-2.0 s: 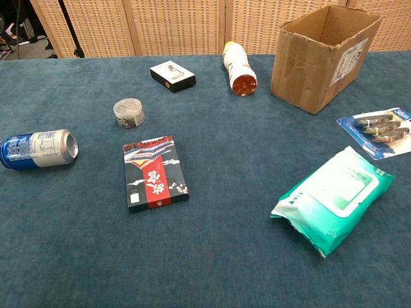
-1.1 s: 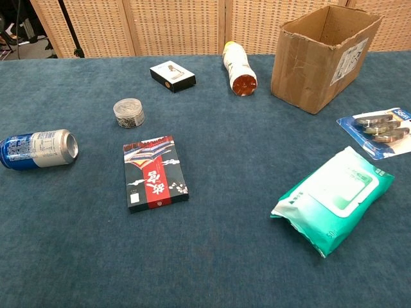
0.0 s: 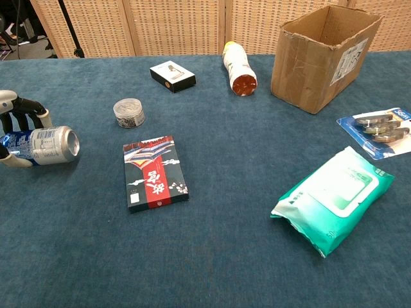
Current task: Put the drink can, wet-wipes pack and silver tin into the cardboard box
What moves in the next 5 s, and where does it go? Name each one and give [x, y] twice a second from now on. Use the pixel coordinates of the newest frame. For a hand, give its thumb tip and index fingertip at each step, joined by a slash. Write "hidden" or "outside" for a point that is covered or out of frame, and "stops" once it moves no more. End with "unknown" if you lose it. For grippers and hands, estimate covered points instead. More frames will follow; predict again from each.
blue and white drink can: [39, 146] [86, 89] [189, 90] [254, 133] [254, 144] [254, 144] [254, 144] [254, 144] [254, 144] [257, 143] [265, 134]
left robot hand: [31, 164]/[49, 128] [76, 110]/[95, 68] [178, 109]/[199, 70] [243, 147]/[262, 116] [207, 126]/[241, 61] [48, 58]/[71, 0] outside outside outside outside outside
right robot hand: outside outside outside outside outside outside [350, 112]/[314, 29] [241, 151]/[189, 71] [212, 142]/[177, 77] [245, 148]/[214, 90] [260, 149]/[229, 97]

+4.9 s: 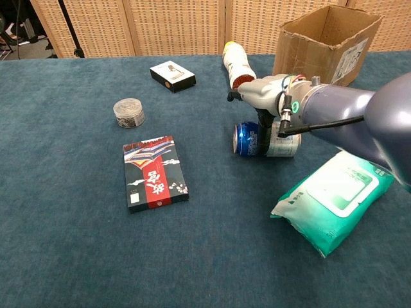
blue and white drink can: [267, 139] [259, 112] [254, 96] hidden hidden [339, 2] hidden hidden hidden hidden hidden
right robot hand: [261, 154]/[230, 99] [253, 129]/[227, 87] [248, 114]/[225, 80] outside outside [349, 12]/[322, 0] [348, 17]/[317, 0] [340, 12]/[302, 0] [348, 60]/[277, 0] [410, 196]/[338, 132] [406, 216]/[314, 167]

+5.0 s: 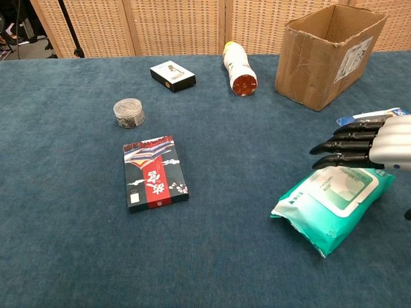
green wet-wipes pack: [333, 199] [333, 199] [329, 173] hidden hidden hidden [330, 5] [328, 23] [327, 33] stops
right robot hand: [406, 216]/[314, 167] [371, 218]/[293, 180] [356, 189]/[294, 162] outside outside outside outside outside outside outside outside

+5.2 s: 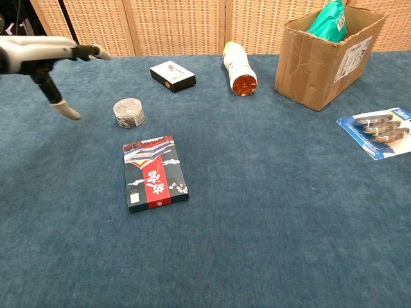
round silver tin: [129, 113] [129, 113] [129, 113] [119, 112] [133, 101] [215, 124] [255, 166] [269, 194] stops
left robot hand: [79, 117]/[110, 58] [108, 130]/[131, 78] [138, 133]/[152, 98] [136, 124]/[134, 106] [151, 114]/[149, 94] [231, 144]/[235, 121] [267, 191]/[277, 166] [256, 184]/[300, 132] [147, 120]/[184, 45] [28, 87]/[46, 7] outside

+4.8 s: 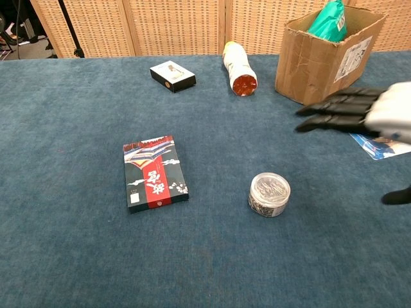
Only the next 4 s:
round silver tin: [269, 194] [269, 194] [269, 194] [266, 185] [258, 75] hidden [321, 1] [308, 36] hidden
right robot hand: [383, 200]/[297, 129] [323, 216]/[243, 162] [301, 219]/[234, 176] [278, 200]/[245, 179] [265, 92]/[237, 62] outside [323, 7]/[306, 0] [325, 1]/[295, 0] outside

